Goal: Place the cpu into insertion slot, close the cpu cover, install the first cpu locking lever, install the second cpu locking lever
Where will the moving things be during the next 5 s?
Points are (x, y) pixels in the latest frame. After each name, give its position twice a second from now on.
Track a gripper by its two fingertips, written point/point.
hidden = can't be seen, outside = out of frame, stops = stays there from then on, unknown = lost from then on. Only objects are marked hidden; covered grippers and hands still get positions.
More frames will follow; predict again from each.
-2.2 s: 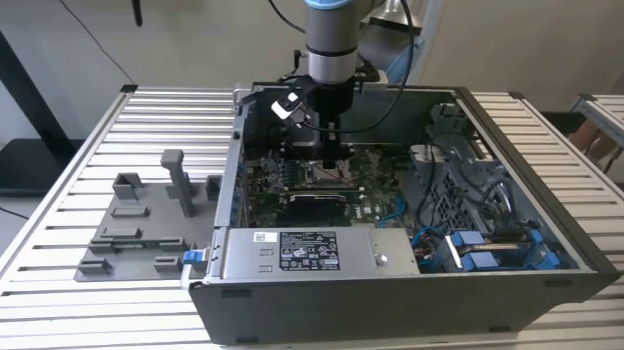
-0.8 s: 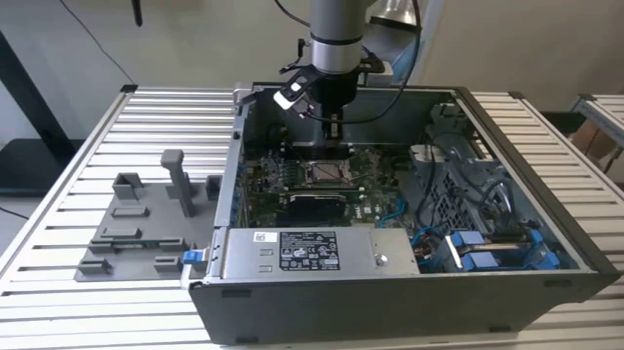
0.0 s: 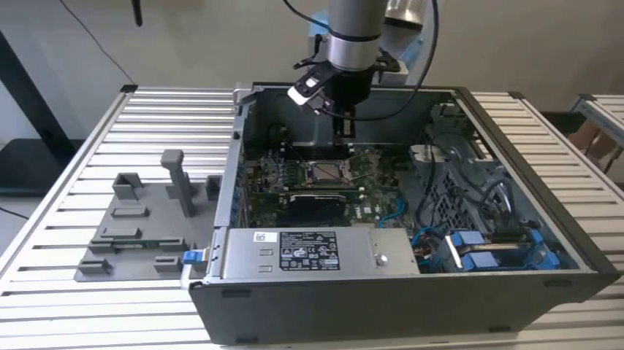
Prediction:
gripper: (338, 152)/(338, 152) (345, 153)/(345, 153) (355, 153)/(355, 152) (368, 152)/(368, 152) (378, 152)/(377, 152) (385, 153)/(385, 152) (387, 154)/(387, 153) (388, 154)/(388, 154) (387, 156)/(387, 155) (386, 159)/(386, 159) (385, 163)/(385, 162)

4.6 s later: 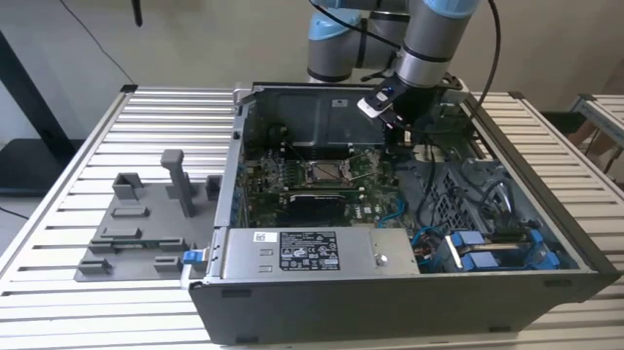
gripper: (386, 160)/(386, 160) (385, 163)/(385, 163) (384, 166)/(384, 166) (384, 167)/(384, 167) (382, 167)/(382, 166) (381, 165)/(381, 165) (381, 163)/(381, 162) (380, 162)/(380, 161) (377, 159)/(377, 159) (373, 157)/(373, 157) (369, 156)/(368, 155)

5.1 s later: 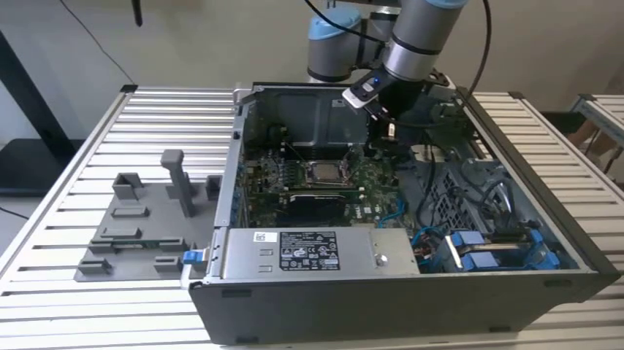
metal cpu cover: (353, 159) (349, 159) (345, 159) (339, 162) (329, 170) stops
gripper: (367, 155)/(367, 155) (361, 154)/(361, 154) (355, 153)/(355, 153) (351, 151)/(351, 151) (349, 146)/(349, 146) (347, 141)/(347, 140) (342, 139)/(342, 139) (336, 139)/(336, 139) (328, 139)/(328, 139) (320, 139)/(320, 139) (313, 139)/(313, 139)

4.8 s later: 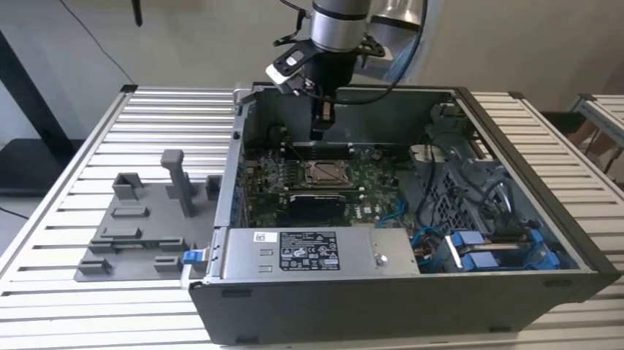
gripper: (316, 139)/(316, 139) (309, 138)/(309, 138) (302, 135)/(302, 135) (294, 133)/(294, 133) (286, 133)/(286, 133) (284, 135)/(284, 134) stops

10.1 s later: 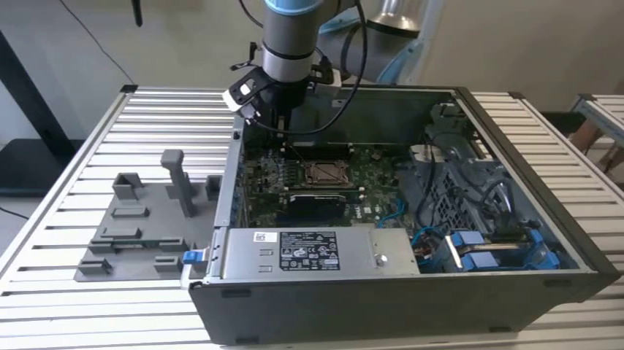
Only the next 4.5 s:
thin cpu locking lever: (296, 154) (298, 152) (299, 151) (301, 151) (303, 150) (305, 150) (309, 150) (312, 150) (315, 151) (318, 152)
gripper: (276, 144)/(276, 144) (278, 145)/(278, 145) (282, 144)/(282, 144) (285, 142)/(285, 142) (288, 141)/(288, 140) (291, 139)/(291, 139) (296, 139)/(296, 138) (303, 138)/(303, 138) (311, 138)/(311, 138) (311, 138)/(311, 138)

